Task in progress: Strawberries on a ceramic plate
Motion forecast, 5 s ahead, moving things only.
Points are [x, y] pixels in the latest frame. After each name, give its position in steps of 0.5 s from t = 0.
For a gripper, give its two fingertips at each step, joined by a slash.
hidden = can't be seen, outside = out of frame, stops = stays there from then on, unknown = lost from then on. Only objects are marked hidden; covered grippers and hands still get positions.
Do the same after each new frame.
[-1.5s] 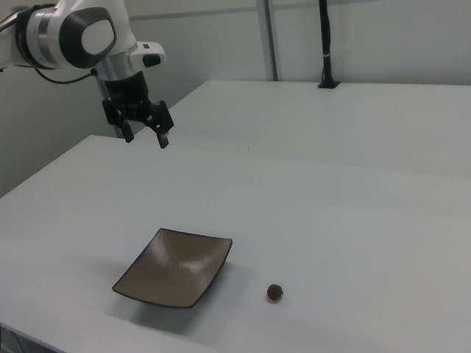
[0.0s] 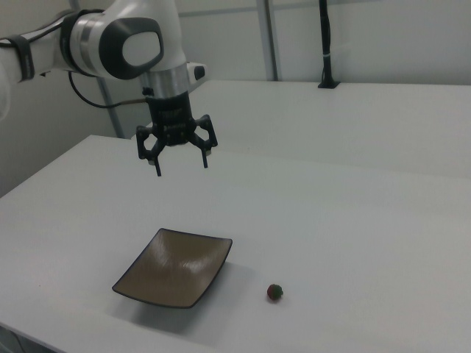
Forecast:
small red strawberry: [274, 292] [274, 292] [274, 292] [274, 292] [274, 292] [274, 292] [274, 292] [274, 290] [274, 284] [274, 277] [238, 249]
gripper: [204, 167]/[162, 175] [232, 188]/[190, 197] [256, 213]/[215, 224] [274, 236]/[234, 248] [282, 252]/[248, 265] [283, 267]/[256, 278] [282, 280]/[263, 287] [284, 291]/[268, 299] [284, 294]/[272, 300] [283, 280]/[271, 286] [254, 249]/[240, 254]

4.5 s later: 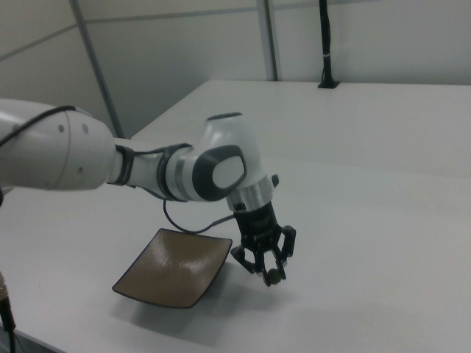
small red strawberry: [274, 277] [237, 248] [200, 219] [181, 233] [166, 246] [170, 260] [174, 267] [177, 271] stops
gripper: [283, 279]/[270, 285] [253, 248]/[238, 252] [211, 225]/[196, 226] [178, 228]/[166, 227] [175, 254]/[163, 253] [178, 270]/[167, 268] [184, 271]/[169, 269] [196, 233]/[166, 228] [180, 178]/[153, 172] [153, 142]/[125, 134] [153, 138]/[120, 132]

